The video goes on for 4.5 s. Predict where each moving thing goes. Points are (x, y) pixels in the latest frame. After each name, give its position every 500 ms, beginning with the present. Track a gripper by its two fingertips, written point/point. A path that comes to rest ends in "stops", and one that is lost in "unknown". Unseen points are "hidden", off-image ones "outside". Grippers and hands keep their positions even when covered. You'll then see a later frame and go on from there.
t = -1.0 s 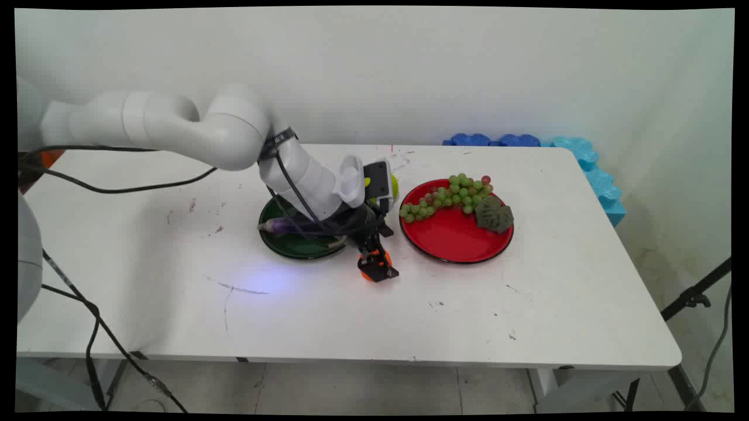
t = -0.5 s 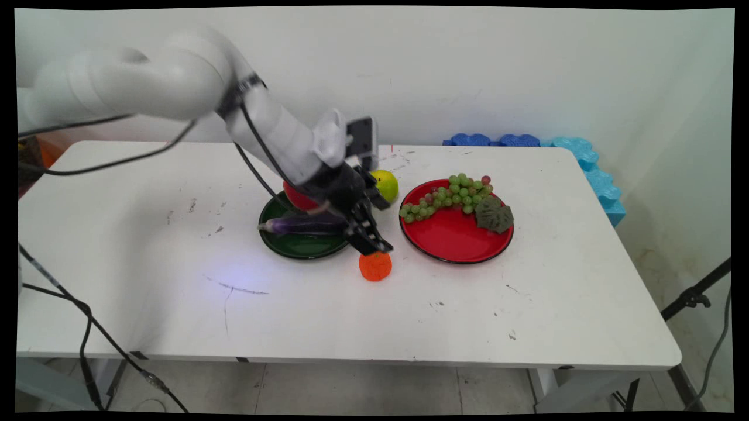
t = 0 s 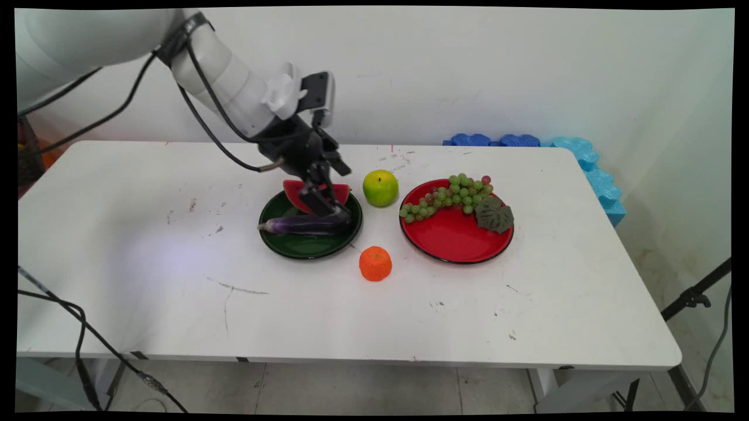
purple eggplant: (308, 225) (308, 225) (308, 225) (311, 221) (315, 218) (324, 220) (344, 232) (364, 244) (374, 269) (384, 295)
black robot gripper: (336, 212)/(348, 172) (308, 214)/(319, 178) (295, 229)/(307, 194) (297, 227)/(308, 198) (299, 226)/(308, 202) (307, 229)/(315, 209) (327, 242)/(334, 220) (346, 255)/(353, 232) (359, 281)/(365, 259) (370, 308)/(376, 287)

